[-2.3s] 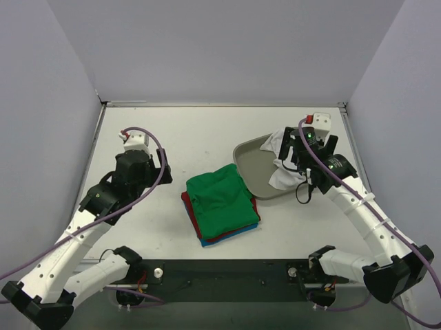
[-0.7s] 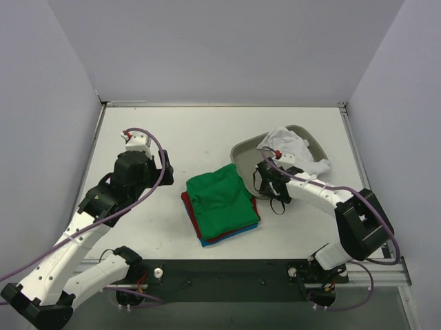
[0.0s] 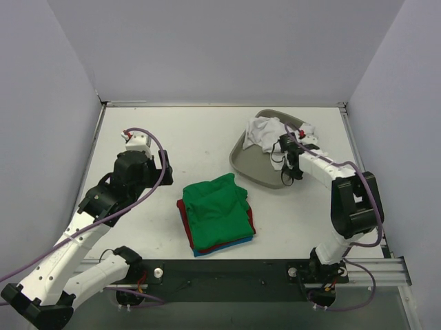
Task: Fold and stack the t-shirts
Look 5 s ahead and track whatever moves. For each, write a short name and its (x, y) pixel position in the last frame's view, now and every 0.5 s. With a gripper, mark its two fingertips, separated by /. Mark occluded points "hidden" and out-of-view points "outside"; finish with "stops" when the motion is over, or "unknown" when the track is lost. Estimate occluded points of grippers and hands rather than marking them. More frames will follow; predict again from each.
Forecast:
grey-green plastic tray: (271, 149) (305, 145) (307, 146) (307, 146) (307, 146) (307, 146) (308, 148) (310, 150) (314, 160) (319, 169) (319, 173)
white t-shirt: (282, 140) (315, 138) (317, 138) (317, 138) (317, 138) (317, 138) (318, 139) (320, 141) (321, 151) (323, 159) (325, 162)
robot's right gripper: (292, 176)/(293, 176) (325, 172)/(326, 173) (323, 176)/(336, 181) (281, 136)/(297, 139) (253, 148)/(267, 150) (255, 142)/(269, 143) (258, 151)/(272, 152) (265, 156)/(267, 156) (269, 177)/(270, 177) (276, 189)/(278, 188) (257, 171)/(276, 170)

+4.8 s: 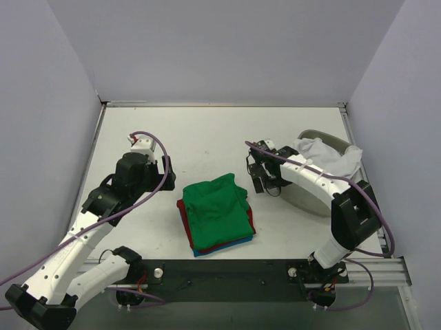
grey-green plastic tray: (320, 173) (319, 173) (318, 172) (317, 164) (319, 148) (330, 131) (337, 127) stops
white t-shirt: (325, 162) (325, 161) (325, 160) (323, 153) (324, 137) (334, 122) (339, 118) stops
robot's right gripper: (264, 191)/(282, 185) (261, 162)/(279, 166) (270, 163)/(285, 169) (282, 172)/(283, 172) (282, 155)/(283, 155) (297, 143)/(298, 143) (304, 141)/(305, 140) (301, 142)/(319, 140) (305, 107)/(326, 110) (301, 122)/(320, 128) (293, 116)/(309, 125)

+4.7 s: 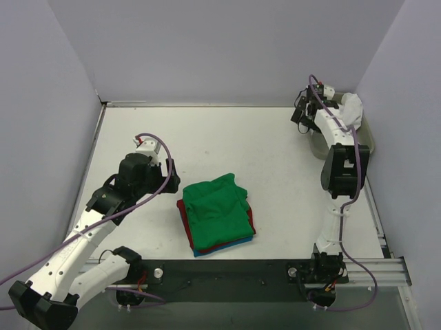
grey-green plastic tray: (339, 126) (339, 126) (339, 126) (338, 126) (337, 126) (329, 129) (322, 131) stops
white t-shirt: (340, 117) (340, 117) (340, 116) (340, 116) (337, 116) (311, 108) (283, 105) (278, 134) (273, 164) (269, 181) (269, 183)
robot's right gripper: (297, 122)/(315, 130) (294, 107)/(309, 117) (307, 107)/(320, 118) (311, 115)/(312, 115) (309, 118)/(309, 119) (282, 94)/(282, 94) (283, 45)/(283, 45) outside (264, 119)/(264, 119) (282, 101)/(309, 106) (268, 143)/(289, 148)

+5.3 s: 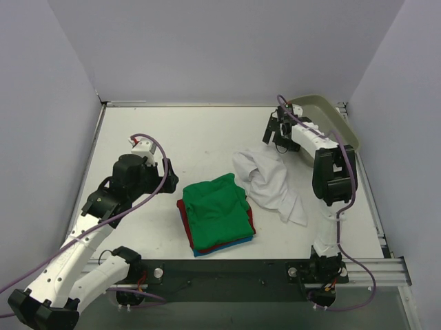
grey-green plastic tray: (322, 131) (333, 126) (336, 125) (340, 126) stops
stack of folded green, red and blue t-shirts: (216, 214) (216, 214) (216, 214) (216, 214) (216, 214) (216, 214) (220, 208) (212, 192) (187, 170) (170, 149) (162, 132)
robot's left gripper: (154, 177)/(178, 178) (154, 177)/(178, 177) (155, 177)/(178, 178) (155, 177)/(178, 178) (164, 178)/(186, 178) (210, 205)/(232, 215) (211, 213)/(232, 220) (210, 192)/(230, 191) (180, 173)/(198, 165) (161, 151)/(175, 140) (159, 135)/(170, 124)
robot's right gripper: (268, 143)/(288, 149) (277, 132)/(295, 141) (273, 115)/(290, 125) (279, 114)/(295, 126) (252, 116)/(274, 121) (265, 140)/(291, 143) (270, 160)/(296, 162) (274, 167)/(299, 168) (270, 168)/(295, 170) (272, 171)/(296, 173) (273, 176)/(297, 177)

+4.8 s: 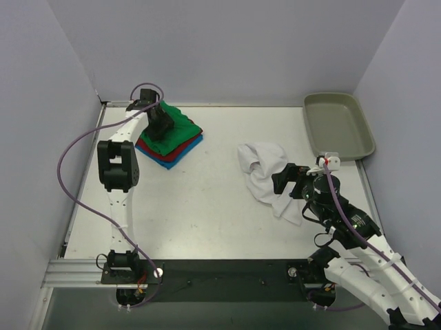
white t-shirt: (269, 179) (269, 179) (269, 179) (269, 179) (269, 179) (269, 179) (269, 179) (267, 178) (248, 166) (229, 191) (254, 208)
stack of folded green, red and blue t-shirts: (166, 135) (153, 127) (138, 124) (127, 123) stops
robot's left gripper: (160, 138)/(172, 127) (148, 132)/(156, 118) (131, 127)/(138, 113) (122, 127)/(130, 110) (118, 93)/(128, 75) (180, 151)/(201, 145) (181, 183)/(202, 180) (182, 184)/(203, 181) (184, 183)/(204, 180) (185, 184)/(205, 182) (196, 191)/(217, 190)
robot's right gripper: (273, 175)/(297, 176) (273, 175)/(297, 176) (266, 178)/(291, 178) (259, 183)/(283, 181) (257, 188)/(282, 185) (260, 186)/(284, 186) (263, 205)/(282, 203) (274, 206)/(274, 206) (239, 140)/(239, 140) (272, 141)/(272, 141) (291, 154)/(291, 154)

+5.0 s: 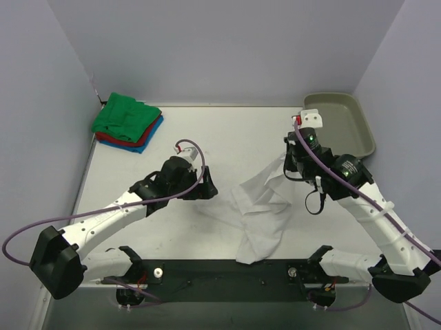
white t-shirt: (255, 208) (264, 209) (264, 209) (264, 209) (264, 209) (264, 209) (252, 203) (237, 209) (251, 218) (257, 221) (257, 221)
robot's left gripper: (196, 191)/(217, 190) (202, 198)/(224, 199) (178, 189)/(198, 184) (174, 194)/(194, 188) (175, 197)/(195, 192) (176, 200)/(196, 195) (178, 200)/(198, 195) (179, 200)/(199, 194) (183, 201)/(203, 196) (206, 209)/(226, 209) (212, 209)/(219, 208)
robot's right gripper: (291, 154)/(291, 154) (269, 162)/(297, 160) (244, 210)/(262, 204) (225, 245)/(239, 236) (237, 258)/(248, 250) (241, 254)/(241, 254) (216, 196)/(216, 196) (290, 169)/(290, 169) (296, 177)/(296, 177) (307, 181)/(307, 181) (306, 183)/(306, 183)

